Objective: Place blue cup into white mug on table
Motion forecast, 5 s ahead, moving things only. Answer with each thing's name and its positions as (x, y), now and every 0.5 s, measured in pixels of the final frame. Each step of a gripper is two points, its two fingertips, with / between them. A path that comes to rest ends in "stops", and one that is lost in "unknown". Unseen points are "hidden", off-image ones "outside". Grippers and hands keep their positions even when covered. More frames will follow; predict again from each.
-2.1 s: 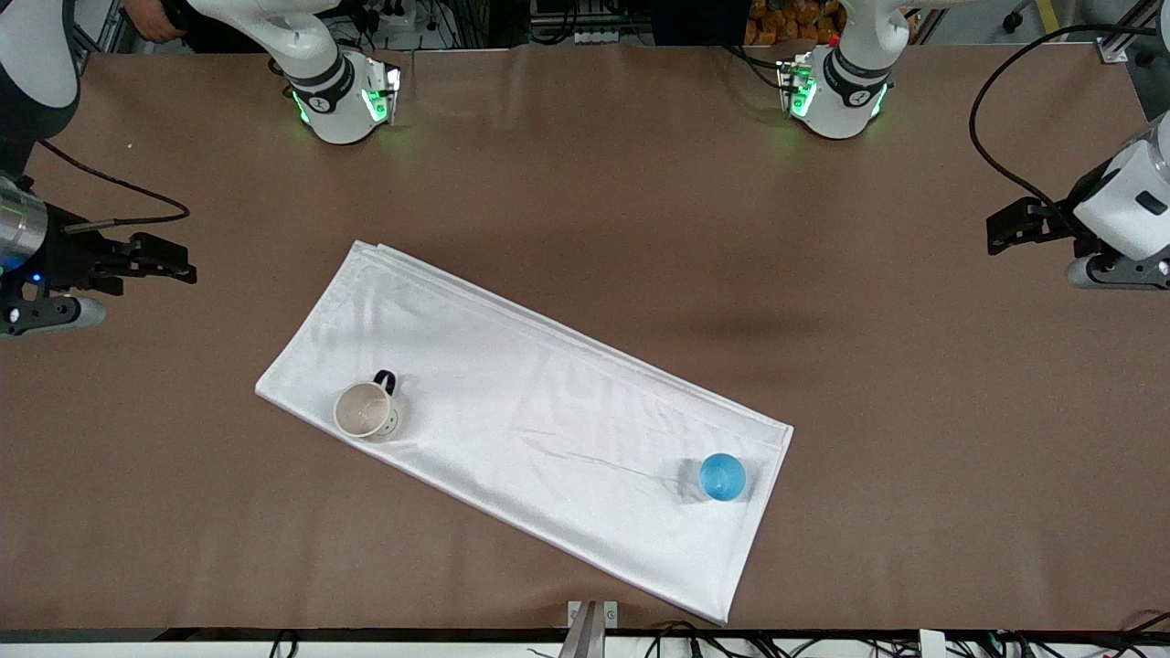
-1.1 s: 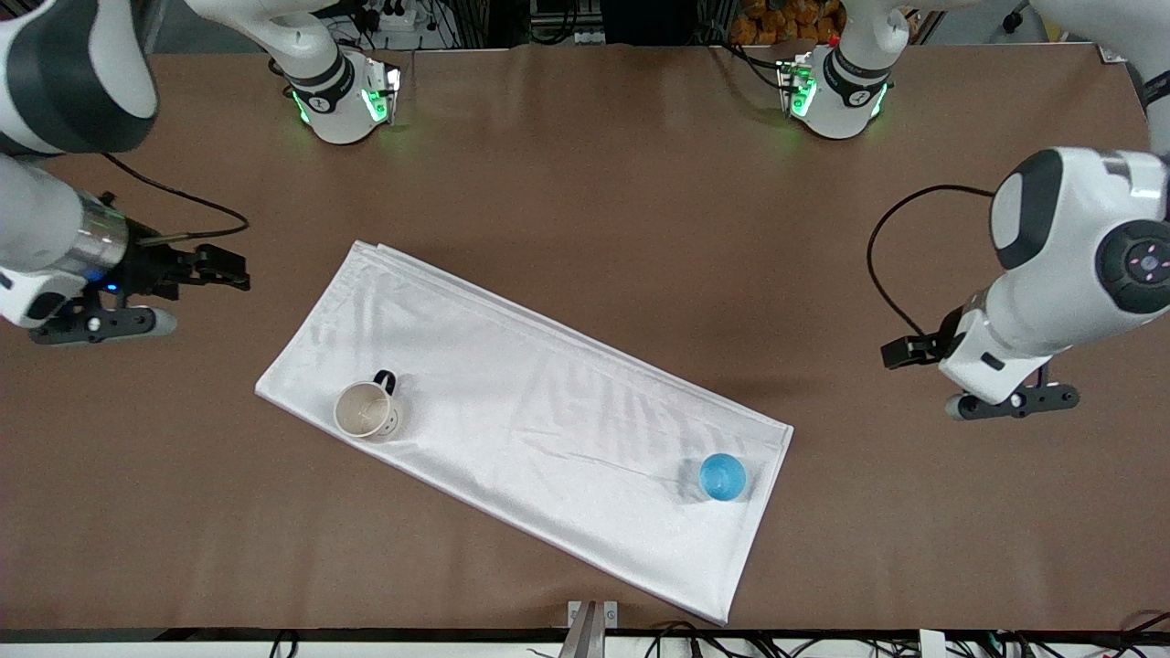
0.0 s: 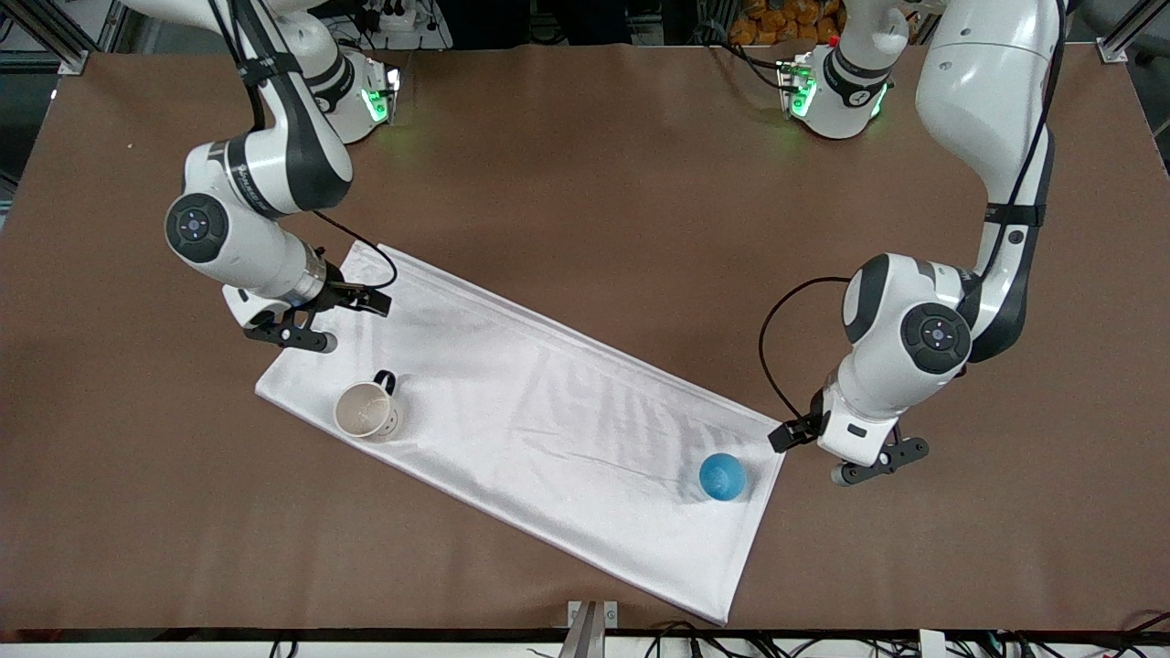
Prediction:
white mug with black handle: (367, 409) (367, 409) (367, 409) (368, 410) (367, 414) (359, 421) (365, 421) (400, 381) (482, 299) (551, 272) (573, 292)
blue cup: (722, 477) (722, 477) (722, 477) (722, 477) (720, 472) (718, 466) (721, 469) (740, 455) (771, 400) (775, 334) (766, 283)
robot's left gripper: (780, 447)/(829, 429) (743, 465)/(788, 445) (732, 470)/(776, 450) (718, 468)/(760, 449) (721, 466)/(736, 456) (729, 462)/(730, 461) (730, 464)/(732, 463) (744, 457)/(745, 456) (795, 396)/(797, 395) (790, 326)/(792, 325) (783, 282)/(785, 281)
robot's right gripper: (335, 302)/(384, 311) (350, 335)/(395, 345) (356, 351)/(400, 365) (362, 368)/(405, 382) (350, 384)/(393, 398) (367, 393)/(384, 399) (370, 389)/(379, 392) (412, 352)/(422, 356) (487, 242)/(498, 243) (547, 242)/(557, 243) (573, 257)/(582, 258)

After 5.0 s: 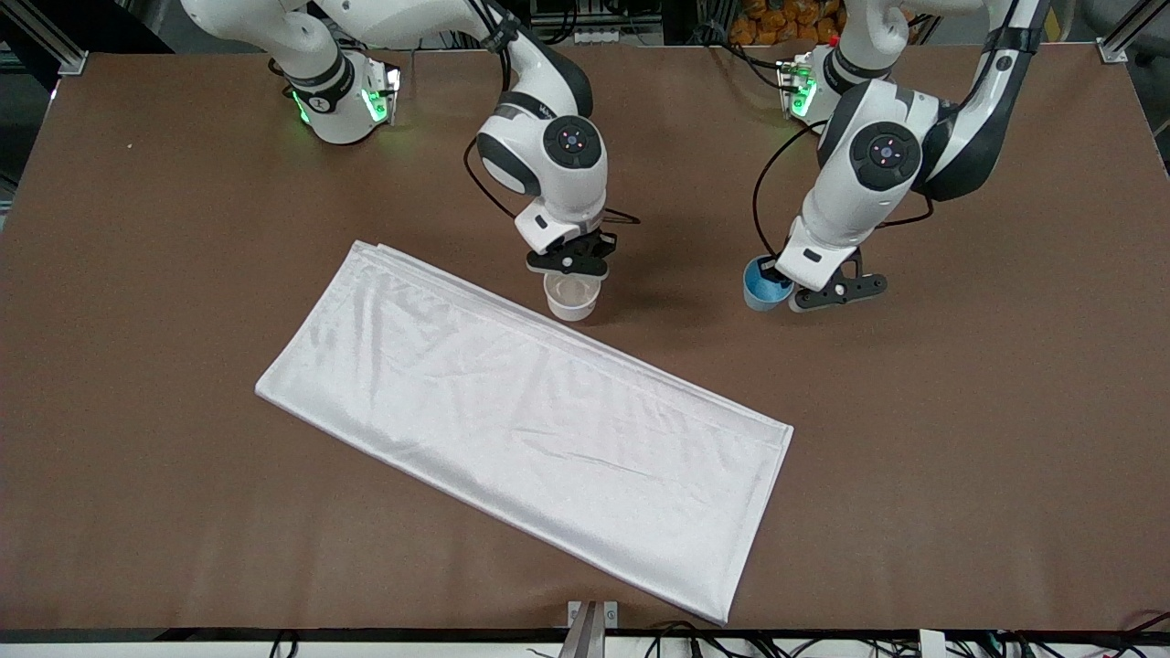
white mug with black handle: (572, 292) (596, 280) (606, 276) (610, 273) (605, 278) (601, 278) stops
blue cup: (766, 283) (764, 278) (766, 278) (766, 280) (766, 280) (752, 283) (693, 282) (626, 277) (594, 275) stops
robot's left gripper: (783, 283)/(786, 282) (781, 275)/(783, 275) (783, 277)/(785, 276) (783, 278)/(785, 277) (783, 279)/(785, 279) (779, 282)/(781, 282) (709, 280)/(712, 280) (628, 265)/(630, 264) (608, 267)/(610, 266) (607, 274)/(618, 270) (616, 296)/(660, 282)
robot's right gripper: (571, 258)/(581, 259) (595, 247)/(605, 248) (608, 247)/(617, 248) (612, 243)/(621, 245) (586, 241)/(624, 252) (531, 188)/(588, 202) (390, 246)/(455, 251) (265, 296)/(333, 295) (133, 289)/(200, 290) (140, 289)/(203, 290) (128, 289)/(192, 291)

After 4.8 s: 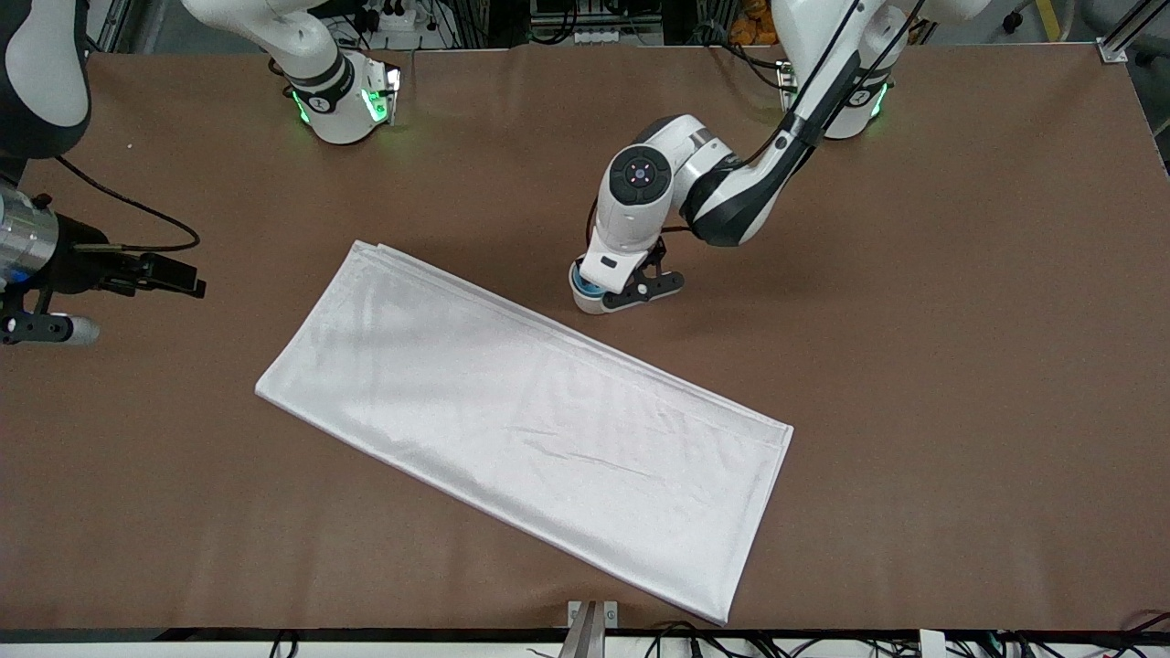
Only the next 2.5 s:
robot's left gripper: (598, 282)/(634, 271) (753, 365)/(805, 346) (872, 370)/(929, 356) (975, 293)/(1044, 290) (992, 222)/(1066, 219) (989, 229)/(1065, 234)
robot's right gripper: (138, 289)/(202, 290) (78, 280)/(150, 282) (57, 256)/(131, 257) stops

